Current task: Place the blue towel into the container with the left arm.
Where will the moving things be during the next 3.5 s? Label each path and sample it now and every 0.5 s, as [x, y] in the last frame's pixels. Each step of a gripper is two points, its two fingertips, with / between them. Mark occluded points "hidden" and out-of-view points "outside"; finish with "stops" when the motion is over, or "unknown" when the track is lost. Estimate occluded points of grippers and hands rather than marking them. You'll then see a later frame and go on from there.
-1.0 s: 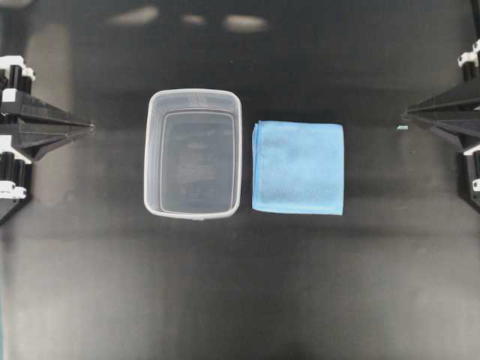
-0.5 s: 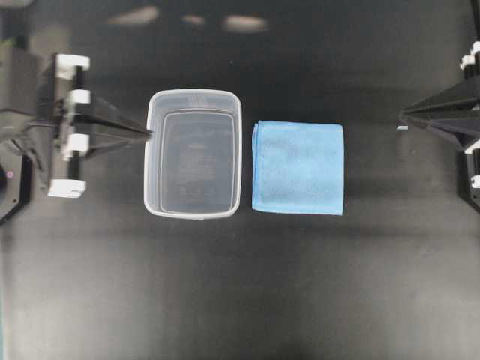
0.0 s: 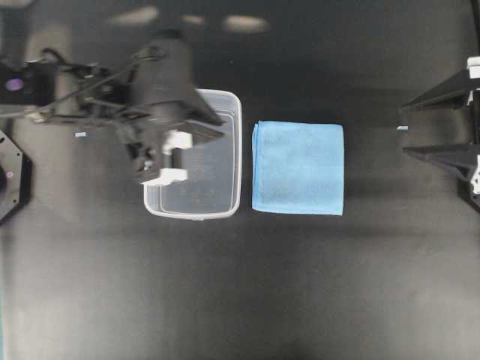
blue towel: [298, 168] [298, 168] [298, 168] [300, 169] [289, 159] [278, 148] [247, 141] [212, 135]
robot's left gripper: [225, 114]/[227, 136] [281, 106]/[283, 161] [302, 134]/[300, 182] [300, 144]/[297, 189] [301, 178]/[300, 185] [290, 149]/[289, 157] [195, 131]/[195, 139] [196, 130]/[196, 137]
robot's right gripper: [407, 158]/[403, 104] [418, 155]/[414, 99] [439, 149]/[433, 92] [442, 149]/[436, 92] [442, 149]/[436, 92] [443, 149]/[437, 92] [445, 147]/[438, 89] [446, 146]/[439, 88]

